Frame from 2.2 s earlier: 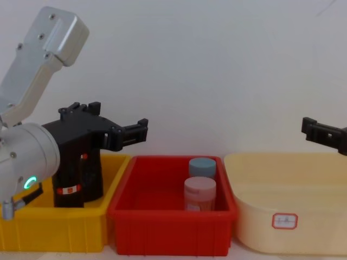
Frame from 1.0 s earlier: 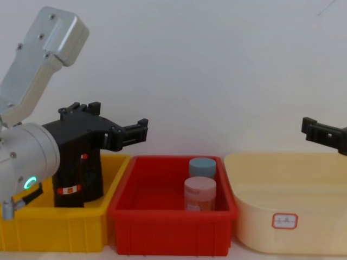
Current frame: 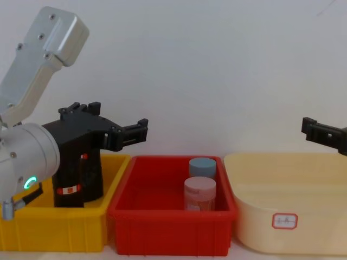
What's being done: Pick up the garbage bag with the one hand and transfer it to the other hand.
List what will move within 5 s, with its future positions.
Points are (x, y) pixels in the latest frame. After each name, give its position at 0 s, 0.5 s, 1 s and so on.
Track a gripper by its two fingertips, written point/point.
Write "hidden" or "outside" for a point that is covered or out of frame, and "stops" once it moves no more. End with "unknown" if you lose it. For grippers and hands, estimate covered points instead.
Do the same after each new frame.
robot's left gripper: (102, 104)/(147, 122) (102, 104)/(147, 122) (102, 104)/(147, 122) (94, 93)/(137, 107) (61, 72)/(100, 81) (38, 82)/(76, 89) (20, 112)/(58, 118) (25, 125)/(62, 130) (41, 138)/(76, 143) (56, 149)/(90, 155) (65, 154)/(97, 160)

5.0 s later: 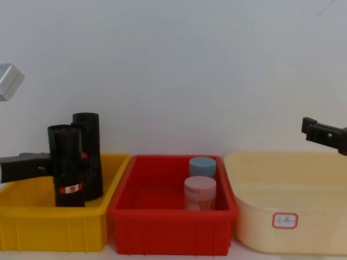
robot's left gripper: (65, 154)/(97, 160) (75, 157)/(93, 160) stops
robot's right gripper: (302, 122)/outside (302, 122)/outside (302, 122)/outside (282, 122)/(328, 114) (249, 117)/(291, 110) (225, 126)/(266, 119) (198, 146)/(237, 136) (189, 168)/(226, 153) (183, 178)/(219, 163) (180, 186)/(215, 170) (174, 192)/(208, 176)

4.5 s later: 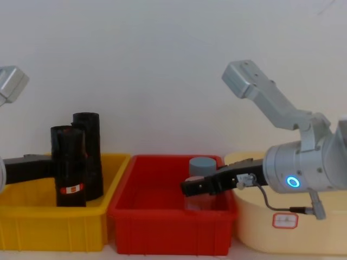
black garbage bag roll: (70, 175) (70, 175) (70, 175) (70, 175) (70, 175) (70, 175) (70, 175) (70, 175) (70, 175) (70, 175) (75, 161)
pink-lidded toothpick jar: (200, 203) (199, 203) (198, 203) (197, 203) (204, 184) (236, 131) (292, 100) (310, 145) (327, 189) (329, 199) (328, 199)
robot's left gripper: (77, 158)/(92, 160) (77, 158)/(92, 160) (77, 158)/(92, 160) (77, 158)/(92, 160) (77, 158)/(92, 160) (77, 158)/(92, 160) (77, 158)/(92, 160) (77, 158)/(92, 160) (77, 158)/(92, 160) (77, 158)/(92, 160) (77, 147)/(92, 149)
robot's right gripper: (180, 186)/(215, 170) (174, 192)/(208, 176) (173, 192)/(203, 178) (176, 190)/(199, 180) (181, 172)/(204, 162) (213, 109)/(238, 100) (284, 74)/(312, 65) (320, 112)/outside (315, 151)/(341, 144) (305, 164)/(343, 155) (304, 167)/(342, 158)

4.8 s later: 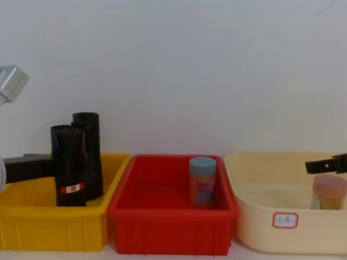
black garbage bag roll: (70, 174) (83, 140) (97, 106) (133, 81) (183, 58) (217, 47) (229, 44) stops
robot's left gripper: (77, 157)/(92, 159) (82, 118)/(97, 120) (101, 85)/(114, 87) (143, 62)/(154, 63) (196, 39)/(207, 40) (228, 28)/(239, 29) (240, 25)/(251, 26) (244, 25)/(255, 26) stops
robot's right gripper: (304, 166)/(342, 157) (304, 168)/(342, 159) (304, 167)/(341, 159) (302, 136)/(341, 126) (281, 98)/(321, 86) (254, 100)/(292, 88) (240, 89)/(277, 79) (222, 72)/(259, 63) (209, 61)/(246, 53) (202, 60)/(238, 52) (200, 65)/(236, 57)

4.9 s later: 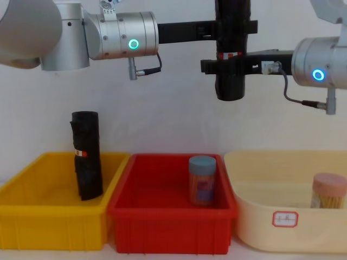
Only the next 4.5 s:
black garbage bag roll: (232, 44) (232, 44) (232, 44) (233, 44) (236, 45) (254, 53) (294, 75) (321, 107) (312, 168) (305, 194)
pink-lidded toothpick jar: (328, 199) (328, 199) (328, 199) (328, 199) (328, 199) (328, 199) (328, 199) (328, 199) (338, 205) (344, 208)
robot's left gripper: (246, 25)/(257, 25) (246, 25)/(257, 25) (246, 24)/(257, 25) (246, 25)/(257, 25) (243, 24)/(261, 26) (239, 24)/(264, 26) stops
robot's right gripper: (200, 64)/(236, 56) (202, 66)/(237, 60) (208, 65)/(231, 61) (210, 65)/(230, 62) (210, 65)/(230, 62) (228, 66)/(248, 63) (275, 81)/(297, 79) (302, 122)/(323, 121) (296, 136)/(333, 135) (296, 140)/(334, 140)

